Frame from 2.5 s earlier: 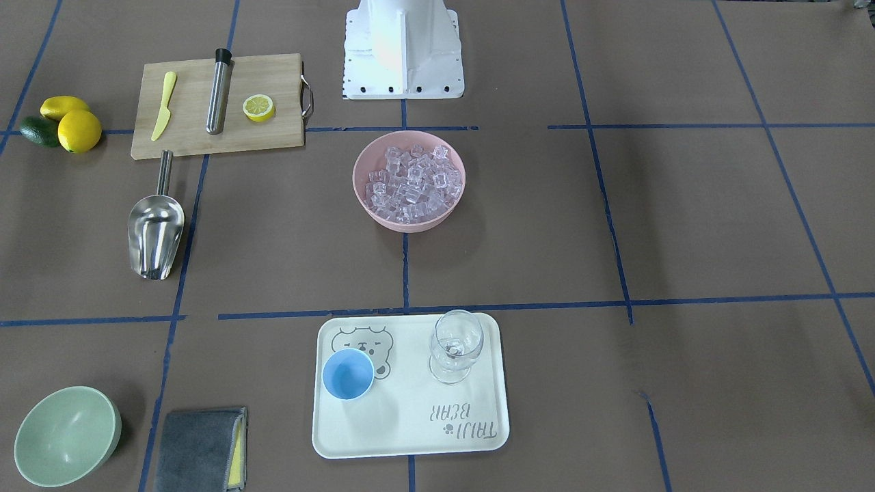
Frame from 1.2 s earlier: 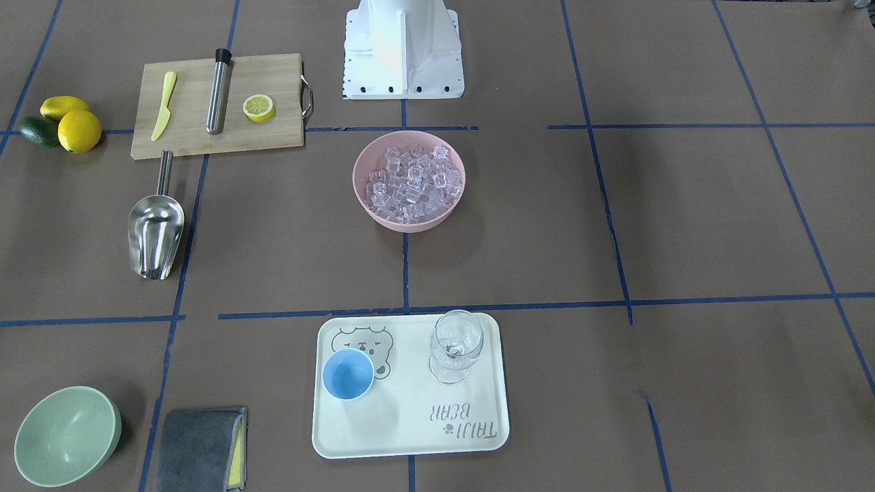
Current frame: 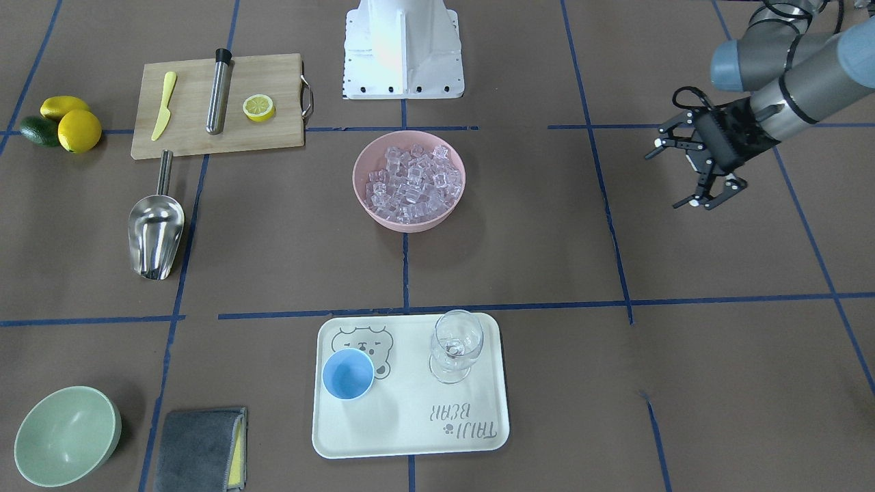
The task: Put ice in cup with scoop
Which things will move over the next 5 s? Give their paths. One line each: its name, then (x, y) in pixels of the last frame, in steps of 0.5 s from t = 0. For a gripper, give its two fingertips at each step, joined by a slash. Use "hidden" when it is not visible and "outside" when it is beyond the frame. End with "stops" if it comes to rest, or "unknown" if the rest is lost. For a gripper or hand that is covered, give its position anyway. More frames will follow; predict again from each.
robot's left gripper: (668, 205)/(642, 162) (529, 202)/(518, 158) (487, 202)/(478, 162) (481, 204)/(473, 164) stops
robot's right gripper: outside outside (3, 166)/outside (66, 158)/(14, 171) (112, 146)/(60, 156) (149, 142)/(98, 150) (181, 148)/(131, 152) (195, 160)/(150, 161) (194, 169)/(153, 171) (192, 172)/(154, 173) (185, 174)/(164, 175)

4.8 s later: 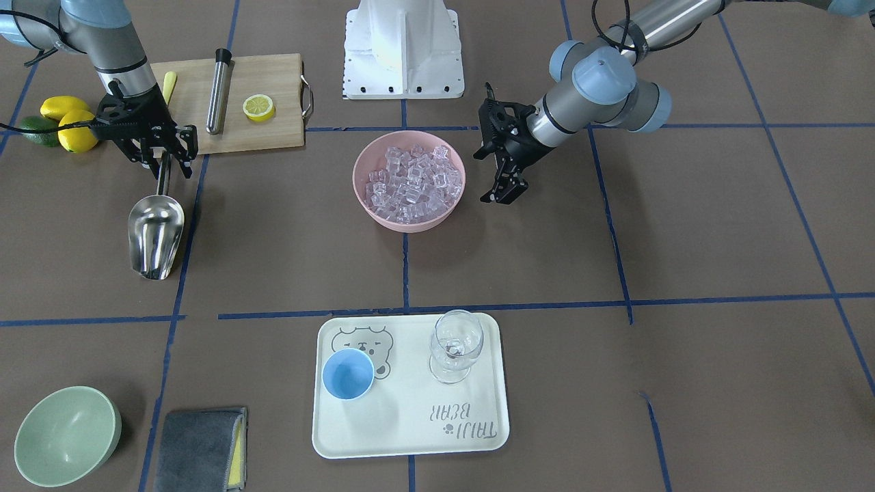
metal scoop: (156, 227) (169, 211) (184, 196) (230, 177) (277, 159) (313, 146) (340, 129) (350, 120) (350, 120) (349, 131) (351, 140)
robot's right gripper: (189, 173)/(160, 174) (173, 169)/(163, 170) (179, 148)/(167, 151) (217, 124)/(207, 130) (236, 113)/(227, 120) (282, 106)/(273, 113) (299, 82)/(291, 88) (298, 77)/(291, 84) (298, 70)/(293, 78) (301, 75)/(295, 83) (300, 87)/(294, 95)

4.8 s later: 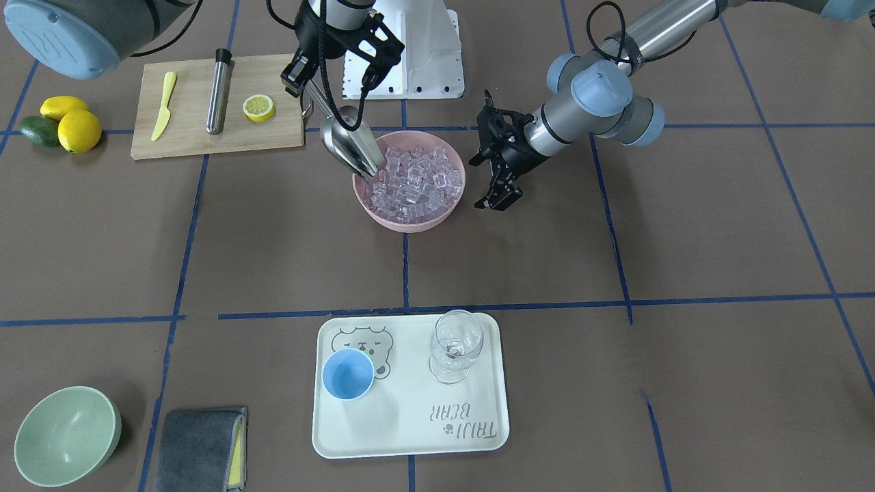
metal scoop: (349, 138) (355, 143) (363, 151) (371, 160) (378, 167) (384, 175) stops
robot's right gripper: (298, 83)/(292, 91) (307, 91)/(301, 99) (316, 101)/(310, 109) (326, 118)/(321, 126) (325, 135)/(320, 143) (320, 148)/(316, 156) (318, 152)/(314, 161) (318, 158)/(314, 167) (319, 157)/(315, 165) (326, 158)/(322, 167) (327, 152)/(323, 161)

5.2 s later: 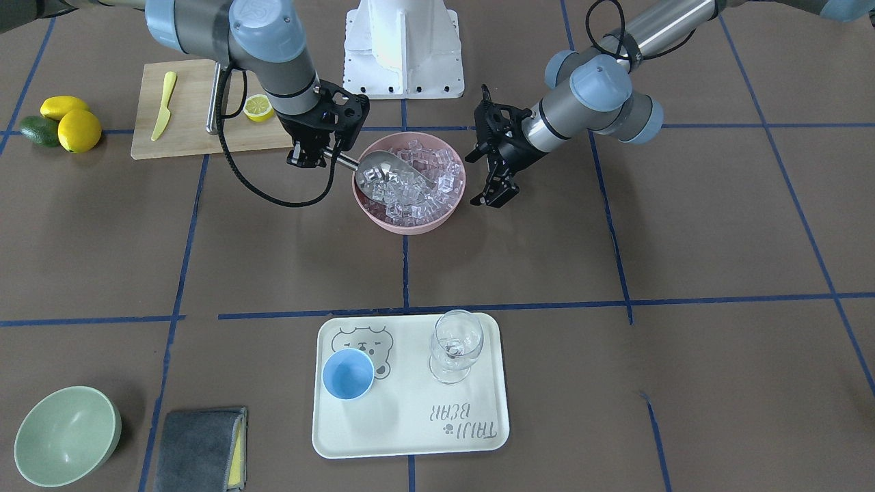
metal scoop: (384, 176) (385, 174) (385, 173) (384, 172) (381, 169) (379, 167) (378, 165) (377, 162) (375, 163) (368, 178) (355, 207)
portion of clear ice cubes: (403, 189) (404, 187) (403, 186) (401, 186) (399, 185) (397, 185) (395, 183) (393, 180) (392, 181) (386, 197) (372, 230)
robot's right gripper: (325, 153)/(321, 162) (333, 149)/(328, 158) (334, 146)/(329, 155) (333, 141)/(328, 151) (329, 136)/(324, 145) (331, 135)/(325, 144) (328, 136)/(322, 145) (329, 132)/(323, 141) (331, 131)/(324, 140) (330, 136)/(322, 145) (322, 156)/(313, 164)

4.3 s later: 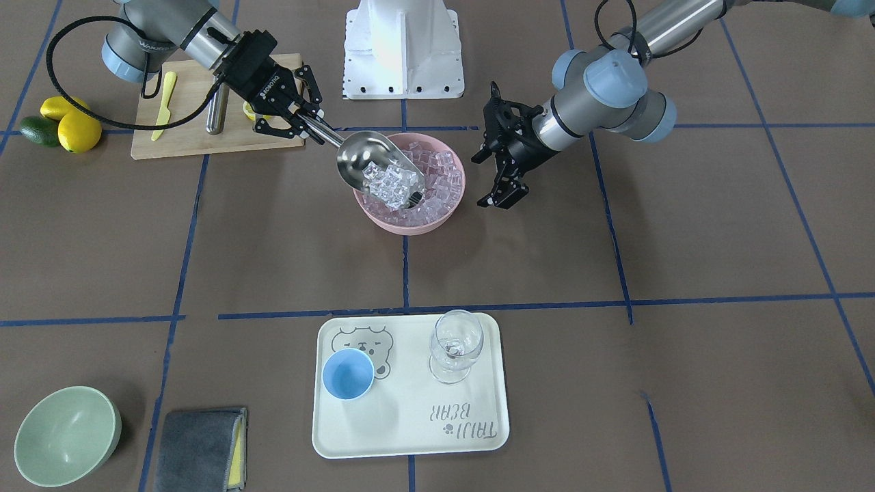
metal scoop: (373, 165) (361, 194) (348, 225) (339, 277) (326, 288) (312, 297) (305, 298) (293, 291) (257, 283) (221, 274) (136, 274)
portion of clear ice cubes: (392, 183) (378, 216) (364, 250) (352, 305) (339, 318) (327, 329) (333, 353) (350, 376) stops
robot's right gripper: (331, 132)/(324, 141) (327, 145)/(318, 154) (319, 176)/(309, 184) (317, 216)/(306, 222) (307, 238)/(295, 244) (295, 241)/(283, 246) (289, 234)/(277, 239) (291, 224)/(278, 228) (284, 217)/(271, 221) (231, 206)/(217, 210) (153, 212)/(139, 214)

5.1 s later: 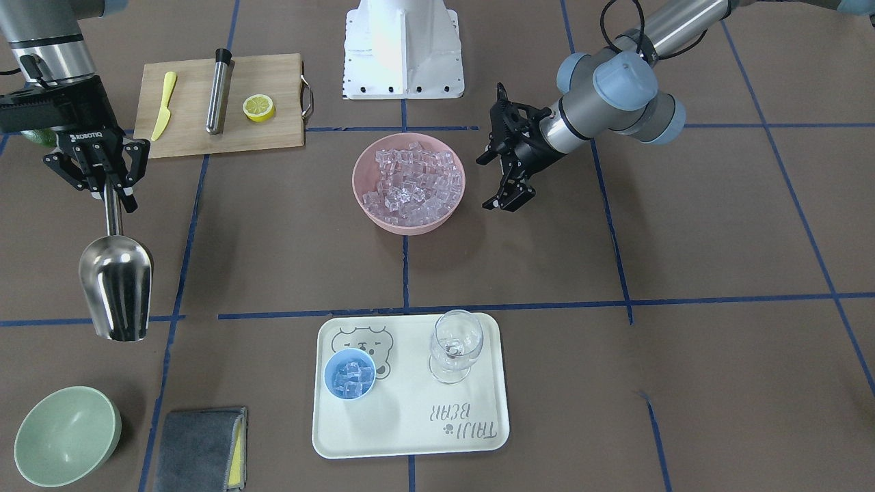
metal scoop: (116, 275) (117, 258) (120, 246) (126, 244) (132, 241) stops
robot's left gripper: (482, 208)/(475, 167) (482, 208)/(476, 167) (483, 208)/(476, 167) (482, 208)/(476, 167) (482, 207)/(475, 166) (481, 206)/(475, 165) (482, 207)/(475, 166) (505, 213)/(497, 171) (577, 229)/(560, 186) (675, 238)/(648, 198) (765, 253)/(724, 216)
robot's right gripper: (137, 211)/(124, 212) (123, 200)/(110, 201) (140, 194)/(128, 194) (147, 193)/(136, 193) (152, 192)/(141, 193) (152, 193)/(141, 194) (156, 193)/(140, 193) (177, 181)/(130, 183) (180, 174)/(131, 178) (176, 173)/(125, 178) (164, 179)/(111, 184)

